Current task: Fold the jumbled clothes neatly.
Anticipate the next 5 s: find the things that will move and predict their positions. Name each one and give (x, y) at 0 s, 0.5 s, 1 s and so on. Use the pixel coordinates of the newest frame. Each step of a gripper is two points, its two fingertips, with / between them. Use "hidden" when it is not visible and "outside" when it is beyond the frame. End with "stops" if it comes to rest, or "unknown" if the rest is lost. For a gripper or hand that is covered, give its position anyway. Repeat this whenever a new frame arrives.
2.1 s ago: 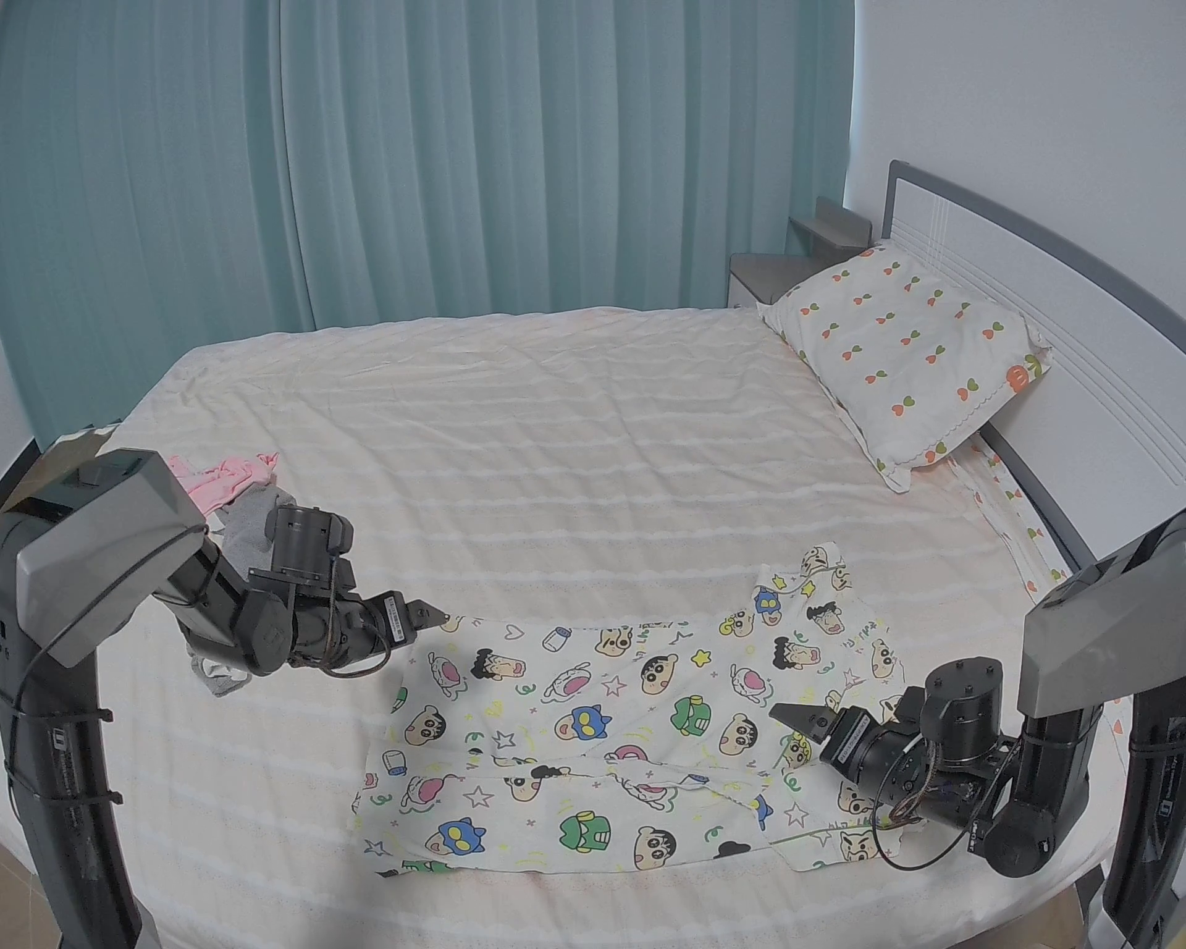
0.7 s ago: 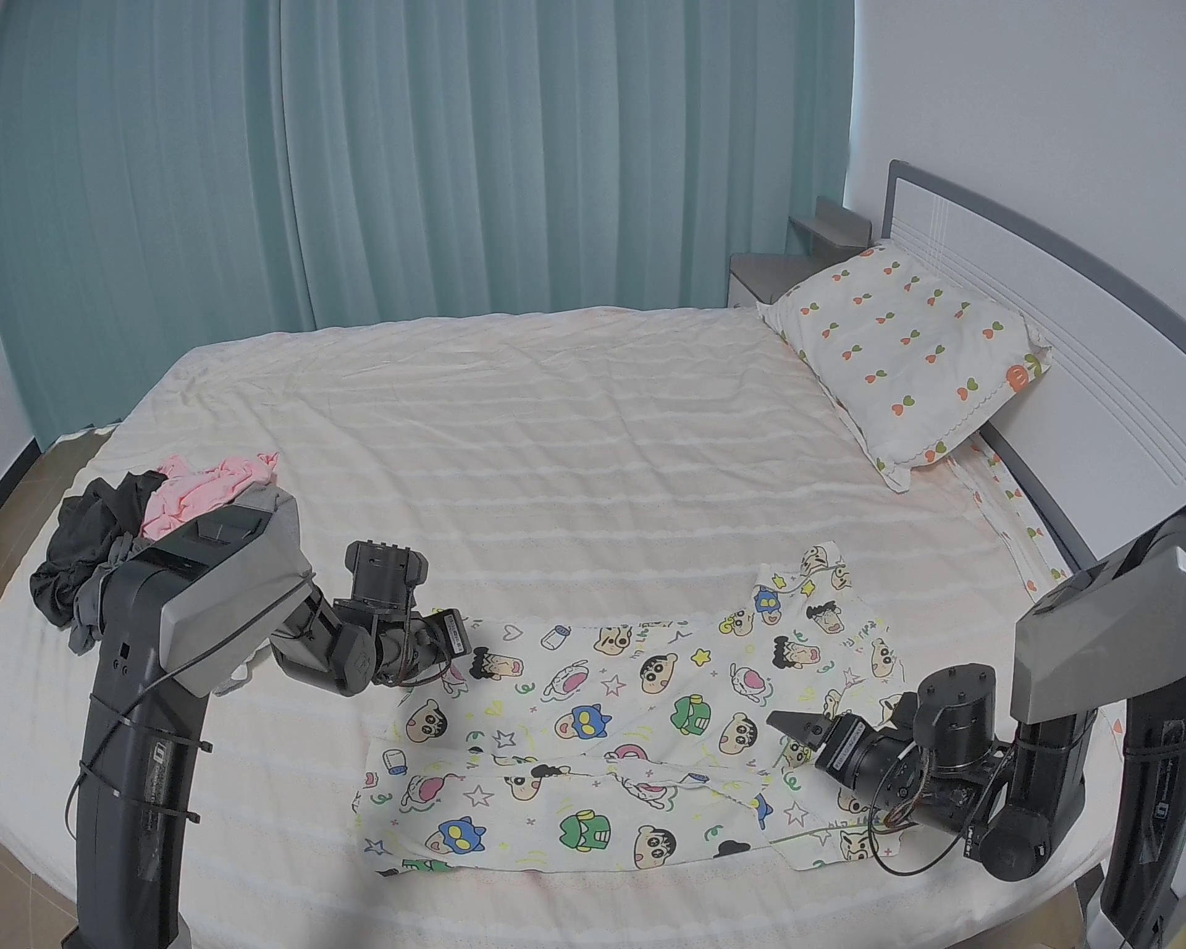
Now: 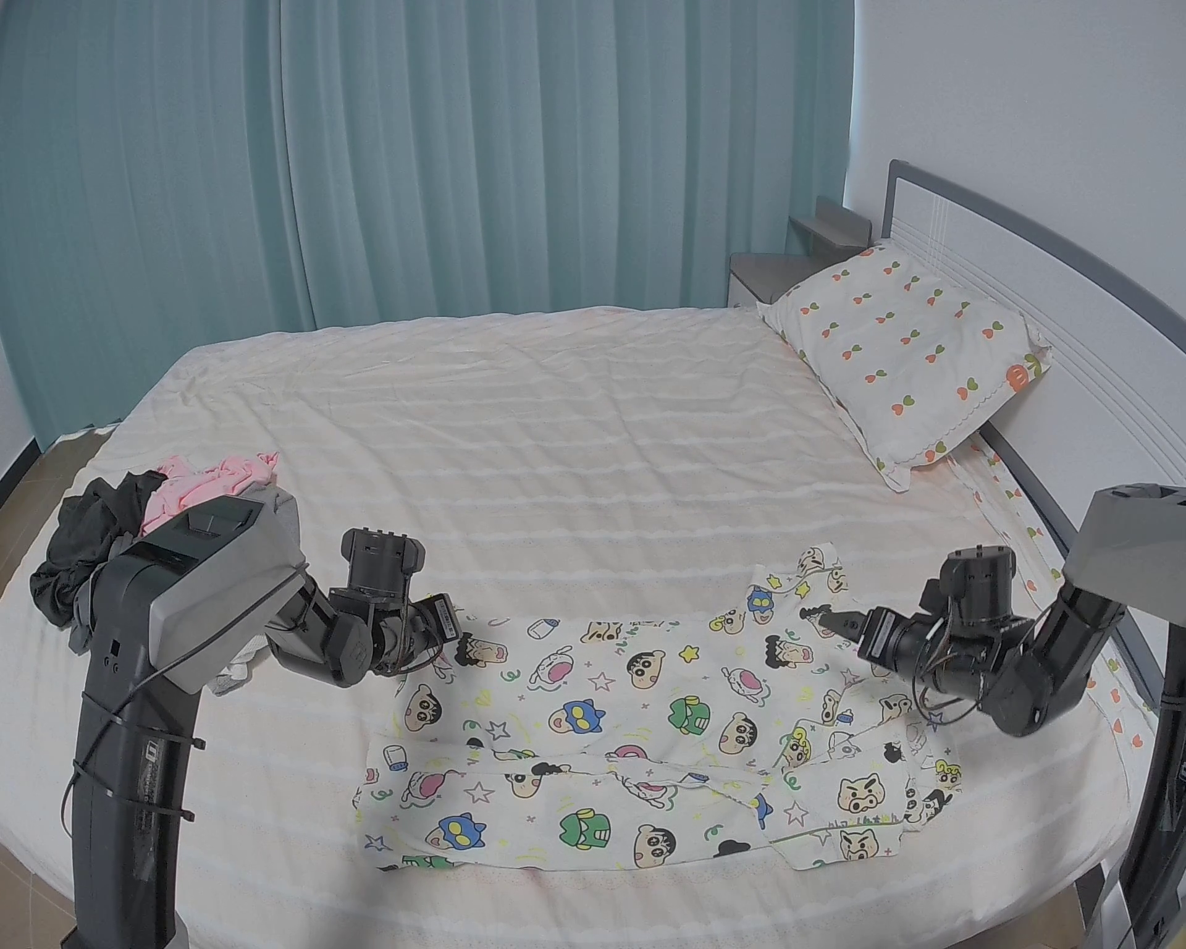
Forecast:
white cartoon-print shirt: (658, 728) (656, 727) (656, 727) (656, 727) (658, 720) (655, 700) (654, 696) (655, 706) (656, 729) (657, 738) (657, 748)
robot's left gripper: (430, 624)/(433, 623) (424, 616)/(426, 615) (423, 618)/(426, 617) (423, 620)/(425, 619) (421, 615)/(424, 614) (414, 581)/(417, 580) (414, 594)/(417, 593) (404, 609)/(407, 608) (408, 681)/(411, 681) (410, 730)/(413, 730) (373, 745)/(443, 741)
robot's right gripper: (828, 609)/(887, 637) (820, 576)/(877, 597) (786, 589)/(839, 606) (789, 597)/(808, 603) (816, 564)/(819, 565) (822, 537)/(825, 538) (825, 540)/(828, 541) (833, 566)/(836, 567) (850, 644)/(853, 643) (868, 702)/(872, 701) (849, 725)/(890, 711)

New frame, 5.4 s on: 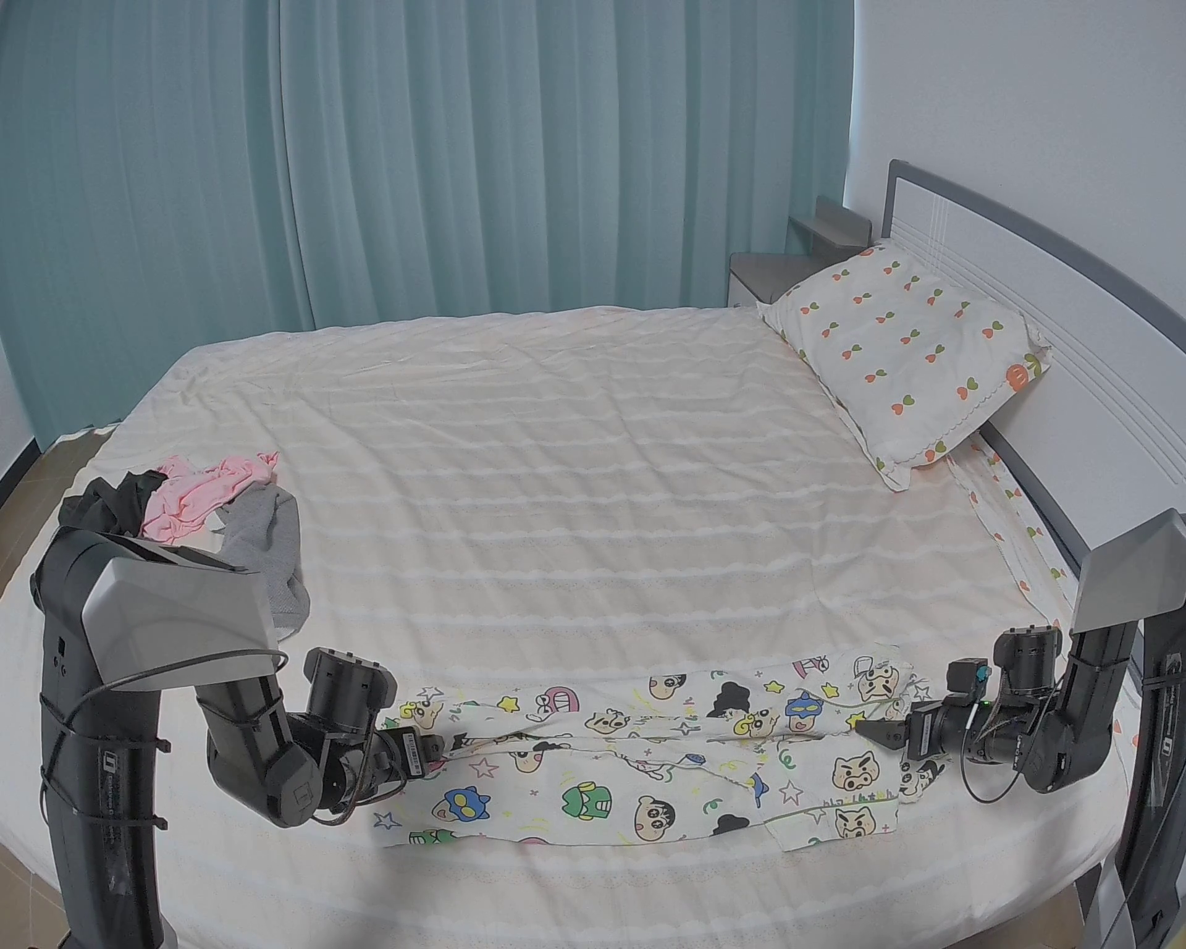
robot's left gripper: (352, 747)/(430, 737) (309, 714)/(371, 673) (390, 699)/(421, 625) (396, 711)/(424, 639) (397, 717)/(426, 646) stops
robot's right gripper: (864, 720)/(918, 705) (900, 667)/(950, 675) (864, 633)/(916, 653) (848, 645)/(906, 664) (855, 648)/(911, 667) (864, 662)/(900, 674) (883, 659)/(886, 660) (875, 632)/(878, 632) (862, 623)/(865, 623) (838, 616)/(895, 624) (794, 640)/(856, 646)

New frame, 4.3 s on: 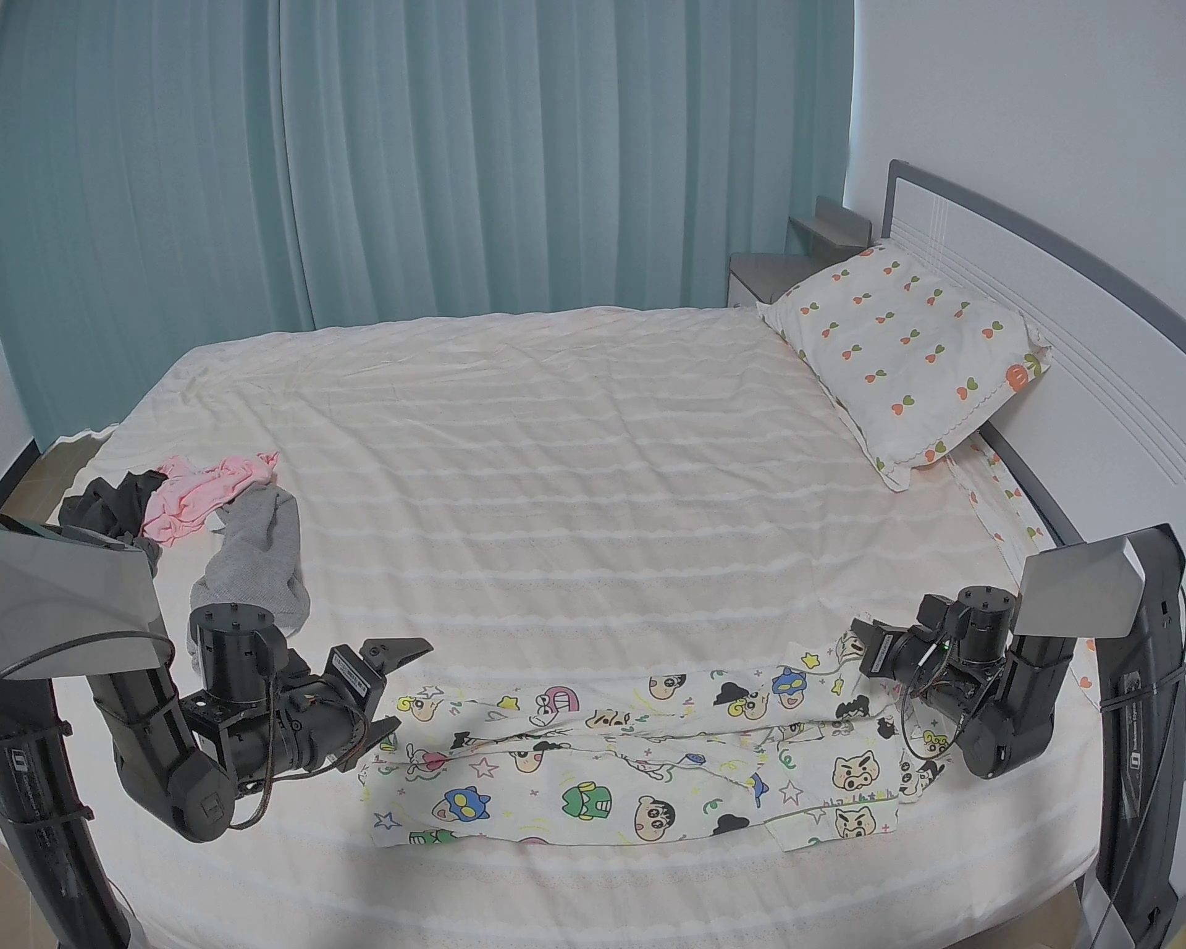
white cartoon-print shirt: (656, 751) (656, 751) (656, 751) (656, 751) (656, 751) (655, 741) (654, 732) (662, 728) (726, 730) (732, 740) (732, 740)
robot's left gripper: (397, 719)/(426, 648) (397, 719)/(427, 648) (396, 725)/(430, 658) (396, 726)/(430, 658) (390, 724)/(424, 656) (390, 726)/(428, 661) (397, 727)/(434, 662) (394, 723)/(431, 658) (410, 723)/(451, 661) (430, 732)/(491, 680) (445, 708)/(512, 667)
robot's right gripper: (851, 622)/(871, 624) (822, 624)/(883, 631) (779, 658)/(839, 661) (808, 648)/(861, 665) (824, 656)/(875, 678) (761, 677)/(815, 706) (749, 687)/(805, 713) stops

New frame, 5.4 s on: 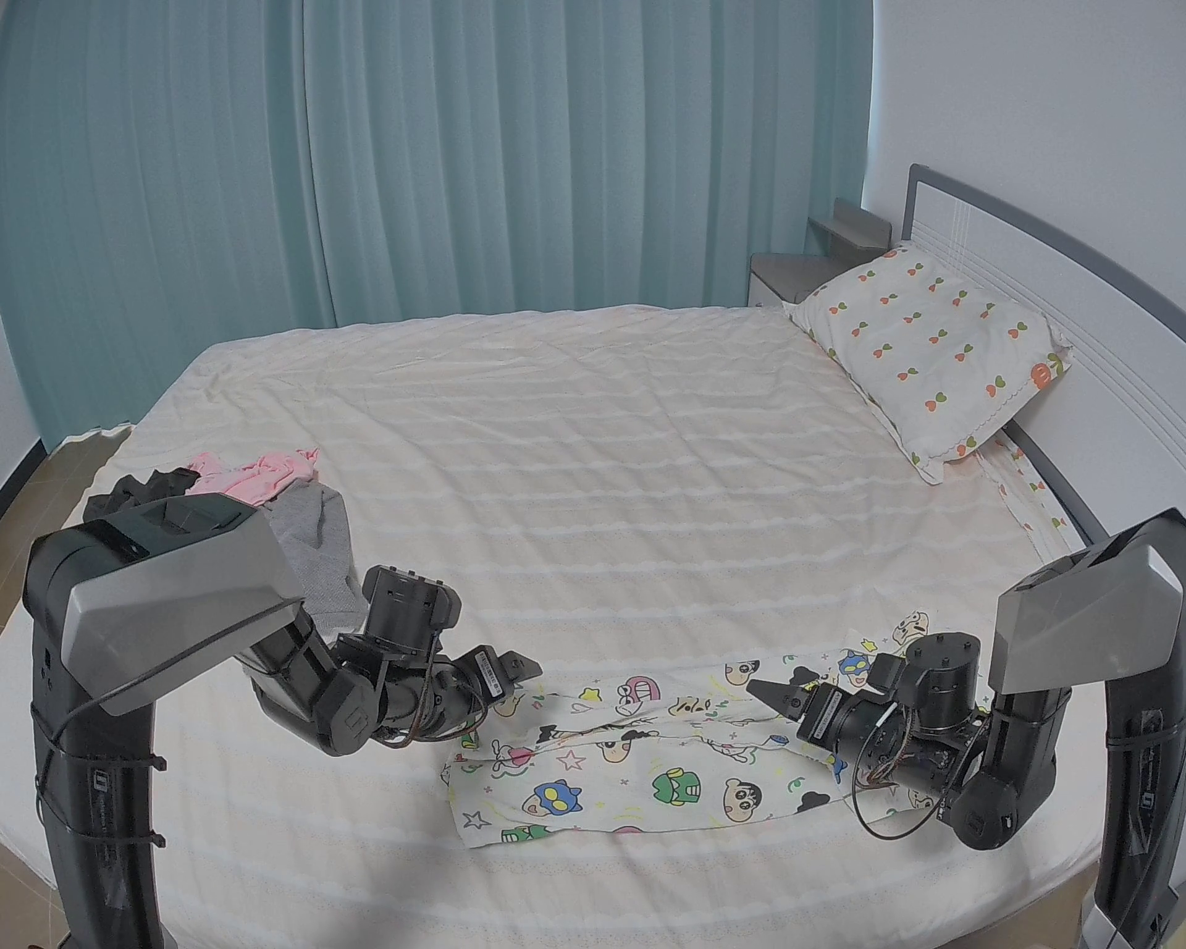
white cartoon-print shirt: (732, 740) (732, 740) (732, 740) (728, 736) (723, 731) (720, 726) stops
robot's left gripper: (465, 710)/(534, 672) (466, 705)/(537, 671) (497, 695)/(505, 692) (486, 665)/(489, 664) (494, 620)/(497, 618) (500, 600)/(504, 598) (511, 592)/(514, 591) (516, 590)/(520, 589) (509, 577)/(512, 576) (506, 572)/(509, 571) (503, 582)/(507, 581)
robot's right gripper: (753, 683)/(809, 710) (754, 684)/(809, 710) (755, 683)/(811, 709) (758, 682)/(814, 708) (758, 683)/(813, 709) (664, 691)/(729, 703) (564, 723)/(642, 712) (494, 726)/(574, 711) (490, 689)/(566, 678) (494, 660)/(568, 652) (502, 653)/(575, 646)

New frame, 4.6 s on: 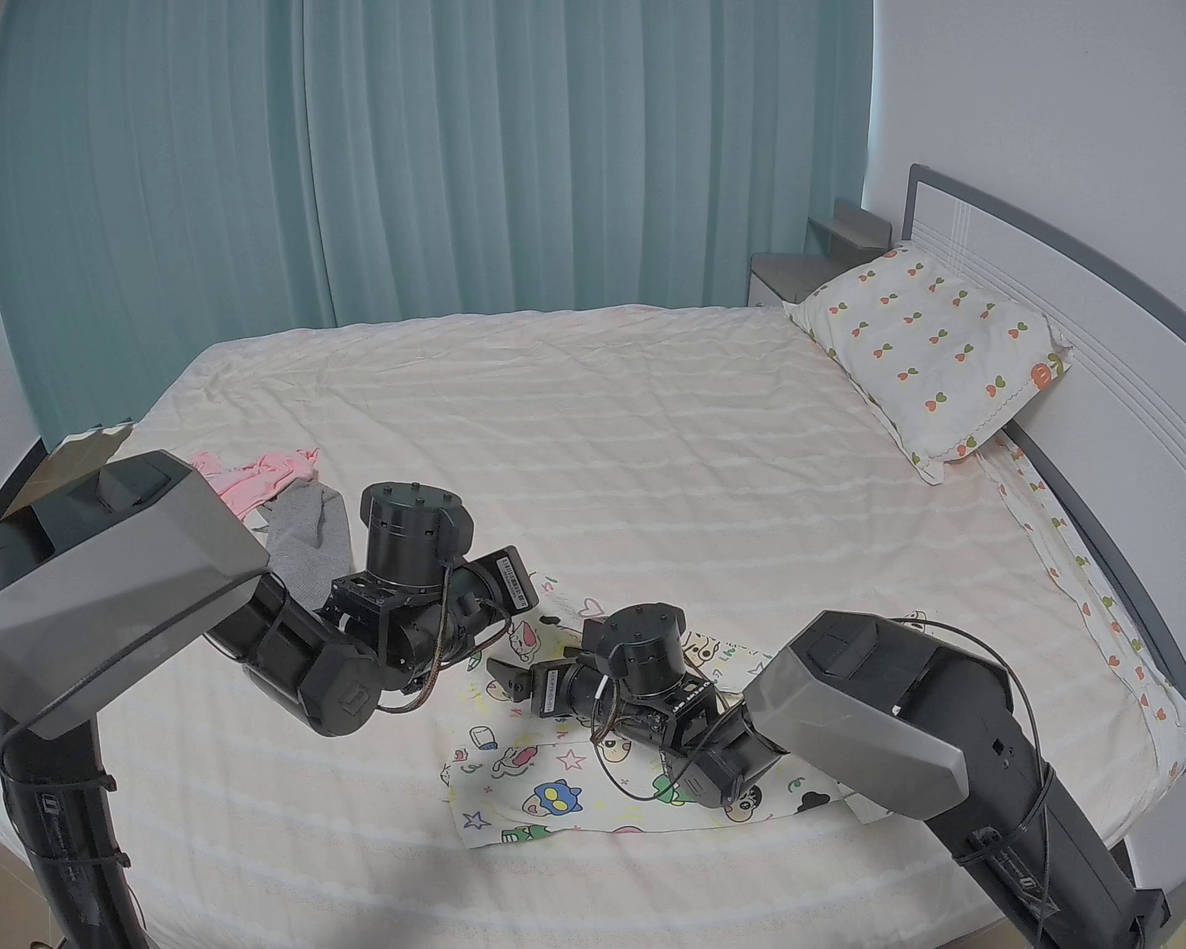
robot's left gripper: (505, 575)/(509, 573) (503, 582)/(506, 581) (497, 582)/(500, 581) (495, 597)/(498, 596) (479, 652)/(483, 652) (470, 694)/(474, 695) (467, 722)/(473, 724) (425, 708)/(511, 718) (453, 732)/(521, 688) (433, 733)/(486, 685) (431, 752)/(485, 706)
robot's right gripper: (497, 655)/(570, 648) (504, 659)/(577, 652) (523, 720)/(599, 705) (596, 744)/(673, 730) (694, 723)/(760, 728) (743, 723)/(799, 738) (755, 723)/(810, 739) (826, 647)/(871, 677) (858, 669)/(910, 687) (890, 656)/(942, 674) (896, 661)/(948, 679)

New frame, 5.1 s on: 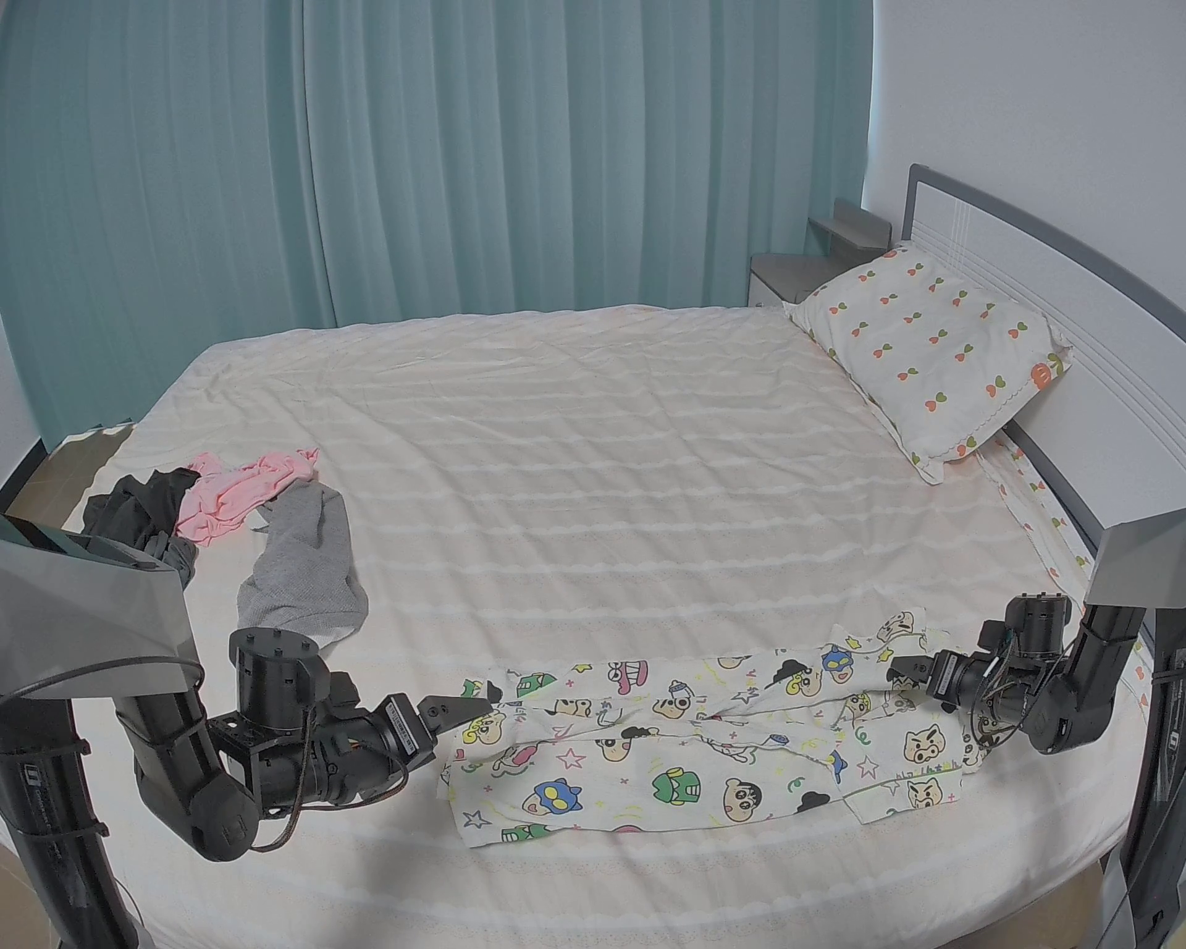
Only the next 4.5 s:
robot's right gripper: (895, 661)/(946, 679) (910, 669)/(922, 673) (927, 662)/(930, 663) (946, 670)/(948, 671) (956, 673)/(958, 674) (939, 666)/(991, 675) (932, 701)/(975, 697) (913, 715)/(950, 710) (933, 710)/(934, 710) (944, 690)/(946, 690)

